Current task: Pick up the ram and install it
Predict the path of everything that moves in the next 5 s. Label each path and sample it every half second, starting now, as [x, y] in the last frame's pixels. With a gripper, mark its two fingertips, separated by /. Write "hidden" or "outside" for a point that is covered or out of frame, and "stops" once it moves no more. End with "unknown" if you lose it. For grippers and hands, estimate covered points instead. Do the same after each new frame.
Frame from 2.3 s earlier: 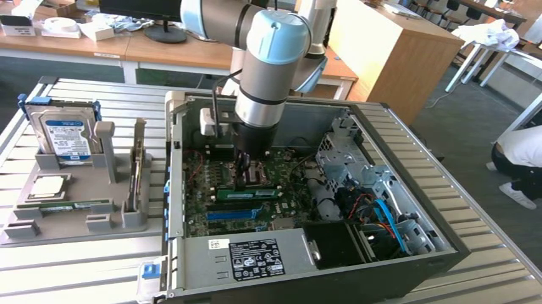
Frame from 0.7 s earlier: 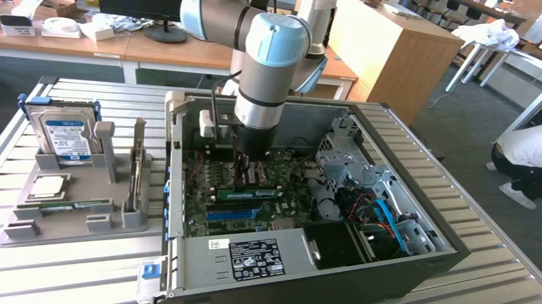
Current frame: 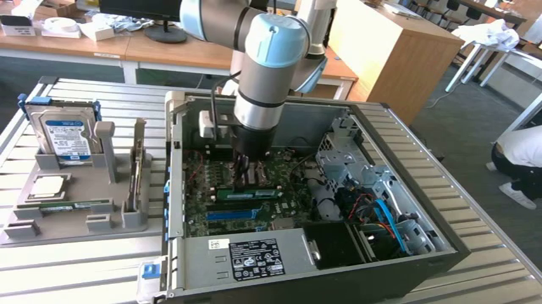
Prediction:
black robot gripper: [239, 192]/[239, 189] [239, 192]/[239, 190] [239, 193]/[239, 190] [238, 193]/[238, 191] [238, 193]/[238, 191] [238, 193]/[238, 191] [238, 193]/[238, 191] [239, 191]/[239, 188] [240, 187]/[240, 185] [241, 183]/[241, 181] [242, 179]/[242, 177]

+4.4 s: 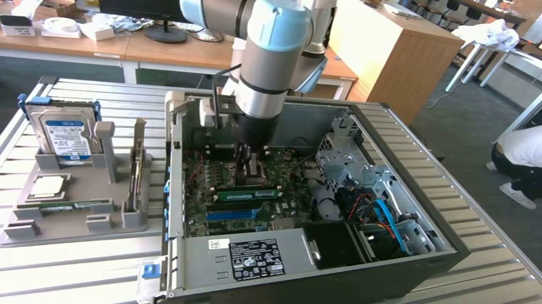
black robot gripper: [240, 184]/[240, 182] [242, 180]/[242, 177] [243, 176]/[243, 174] [243, 172]/[243, 170] [245, 168]/[245, 166] [246, 163]/[246, 161] [247, 158]/[247, 155] [248, 153]/[248, 150] [249, 149]/[249, 146] stops

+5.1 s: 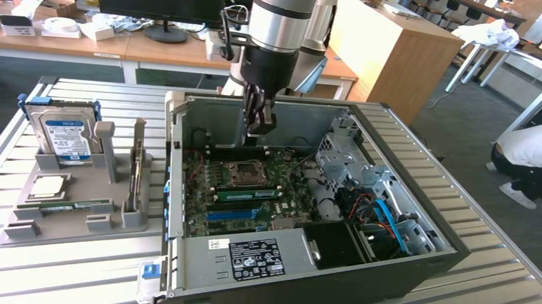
black robot gripper: [251, 145]/[251, 143] [257, 146]/[257, 143] [263, 146]/[263, 144] [268, 146]/[268, 144] stops

